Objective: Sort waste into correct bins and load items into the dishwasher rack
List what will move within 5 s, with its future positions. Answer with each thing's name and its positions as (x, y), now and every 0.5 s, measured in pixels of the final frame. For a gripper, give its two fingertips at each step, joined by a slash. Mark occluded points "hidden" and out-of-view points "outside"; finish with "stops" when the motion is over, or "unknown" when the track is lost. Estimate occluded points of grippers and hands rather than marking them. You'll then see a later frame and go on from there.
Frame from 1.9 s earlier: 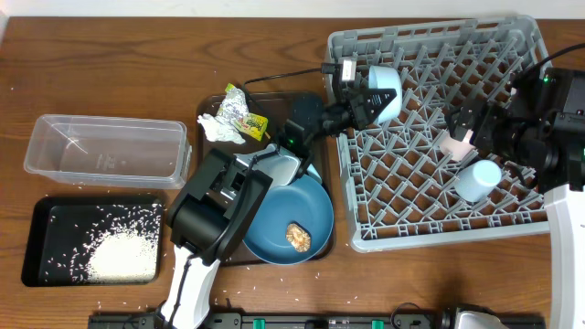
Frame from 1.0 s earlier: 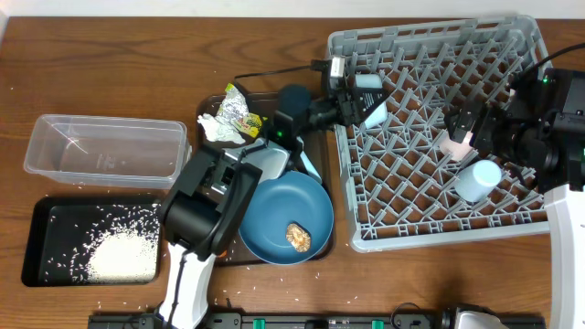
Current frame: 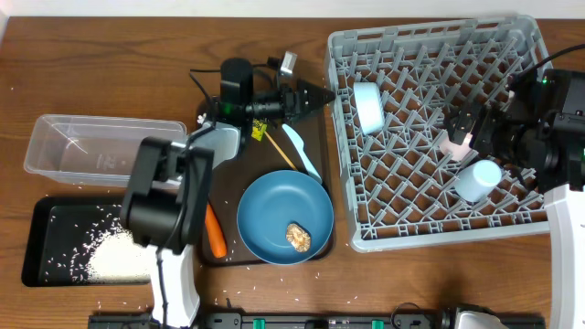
robot's left gripper: (323, 103)/(334, 94) (226, 141)/(268, 130) (191, 173)/(240, 168) (219, 208)/(253, 207) (236, 228)/(244, 228) (285, 223)/(286, 223) (302, 242)/(313, 253) (298, 244)/(308, 258) (313, 234)/(325, 249) (315, 251)/(327, 271) (305, 236)/(314, 246)

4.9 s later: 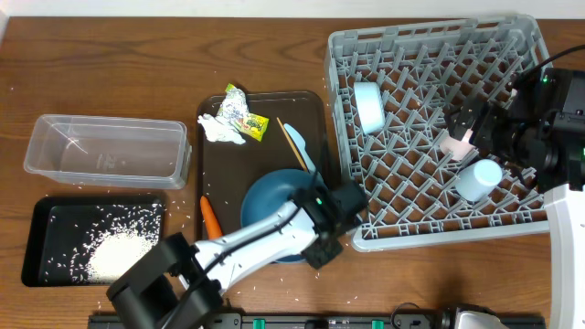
dark blue plate: (288, 216) (275, 201) (250, 179) (242, 179) (237, 165) (185, 166) (89, 196) (69, 196) (59, 186) (68, 195) (89, 162)
brown food scrap: hidden hidden hidden hidden hidden hidden hidden (99, 225) (82, 214) (80, 218) (84, 245)
robot's left gripper: (312, 244)/(320, 255) (297, 232)/(306, 241) (284, 203)/(291, 207) (280, 202)/(281, 203) (292, 177)/(293, 178) (214, 142)/(215, 142) (119, 165)/(121, 164) (96, 153)/(96, 152) (67, 148)/(67, 147) (62, 182)/(62, 181) (66, 188)/(66, 188)

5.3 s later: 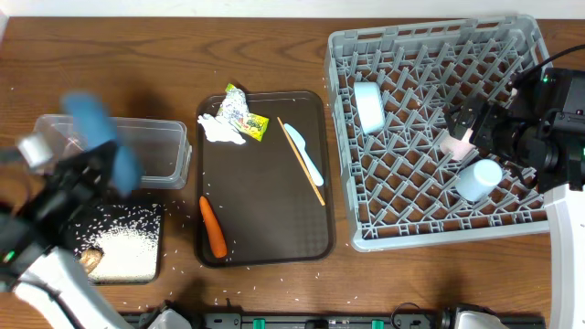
small light blue bowl: (368, 107) (368, 107) (368, 107) (368, 107) (368, 107) (366, 107) (360, 107) (353, 107) (352, 107) (352, 107) hidden
dark blue plate: (102, 143) (235, 65) (325, 41) (362, 52) (389, 69) (406, 81) (408, 86) (411, 91) (405, 101) (391, 108) (377, 111)
robot's left gripper: (118, 139)/(118, 139) (255, 70)/(256, 70) (337, 46)/(338, 46) (395, 69)/(395, 69) (423, 88)/(424, 89) (413, 86)/(414, 86) (414, 84)/(414, 84) (419, 93)/(420, 93) (417, 96)/(421, 97) (398, 99)/(412, 99) (367, 108)/(389, 105)
robot's right gripper: (449, 114)/(492, 134) (451, 113)/(495, 133) (475, 117)/(519, 143) (476, 119)/(519, 146) (474, 125)/(518, 152) (473, 127)/(517, 155) (474, 128)/(518, 155) (473, 131)/(517, 158) (473, 135)/(517, 162) stops

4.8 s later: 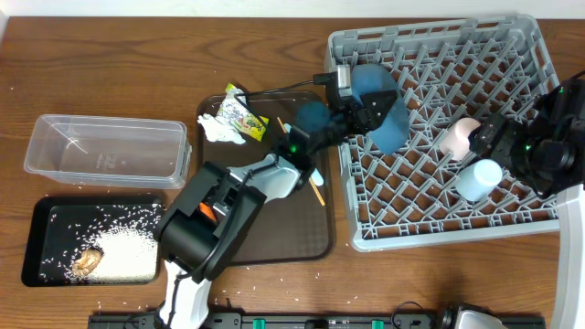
dark blue plate: (379, 109) (372, 114) (369, 118) stops
orange carrot: (213, 228) (213, 228) (213, 228) (213, 228) (213, 228) (213, 228) (210, 235) (174, 232) (139, 227) (126, 221) (125, 220)
robot's left gripper: (378, 95)/(395, 93) (333, 111)/(361, 109) (260, 148)/(294, 142) (213, 203)/(244, 197) (206, 231)/(234, 221) (207, 231)/(224, 223) (209, 238)/(213, 236) (172, 231)/(177, 226) (122, 232)/(124, 226) (119, 239)/(130, 209) (146, 138)/(180, 124)
robot's right gripper: (473, 135)/(517, 163) (473, 135)/(518, 163) (473, 135)/(518, 162) (459, 128)/(503, 149) (451, 128)/(495, 147) (451, 128)/(495, 147) (452, 126)/(495, 144) stops

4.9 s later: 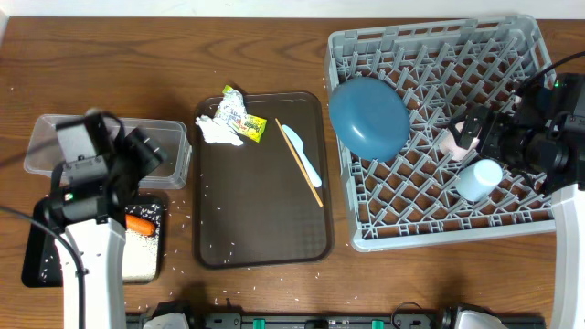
crumpled white napkin: (218, 132) hidden hidden hidden hidden hidden (150, 154) stops
yellow and silver wrapper: (239, 114) (239, 114) (239, 114) (243, 114) (249, 111) (250, 111) (250, 111) (250, 111) (250, 112) (258, 121) (262, 119)
robot's left gripper: (128, 159)/(159, 136) (214, 118)/(246, 125) (209, 127)/(236, 134) (223, 138)/(224, 139) (204, 116)/(205, 116) (144, 129)/(171, 123) (203, 97)/(230, 97) (234, 112)/(258, 114) (243, 123)/(251, 124) (244, 128)/(244, 128) (219, 121)/(239, 120)

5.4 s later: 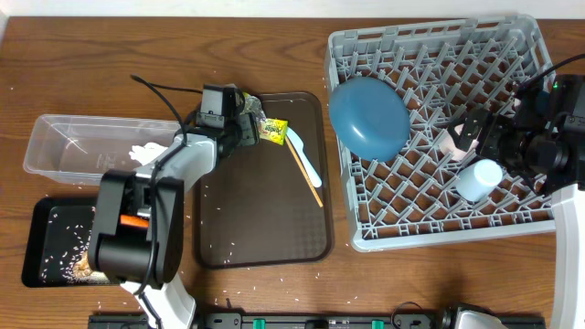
yellow and silver wrapper: (261, 119) (268, 119) (273, 120) (274, 121) (272, 127) (223, 132) (162, 150) (144, 160) hidden hidden hidden
robot's left gripper: (232, 130)/(256, 125) (239, 125)/(261, 120) (248, 113)/(259, 111) (248, 113)/(259, 110) (252, 124)/(252, 124) (202, 114)/(203, 114) (111, 129)/(115, 126) (97, 135)/(126, 115) (163, 147)/(194, 141) (130, 164)/(172, 150) (126, 171)/(174, 154)
robot's right gripper: (452, 127)/(495, 146) (451, 128)/(494, 147) (451, 128)/(494, 148) (451, 128)/(494, 148) (451, 129)/(494, 149) (451, 127)/(495, 147) (451, 127)/(495, 147) (452, 125)/(495, 145) (415, 121)/(450, 126) (294, 155)/(312, 143) (280, 171)/(293, 164)

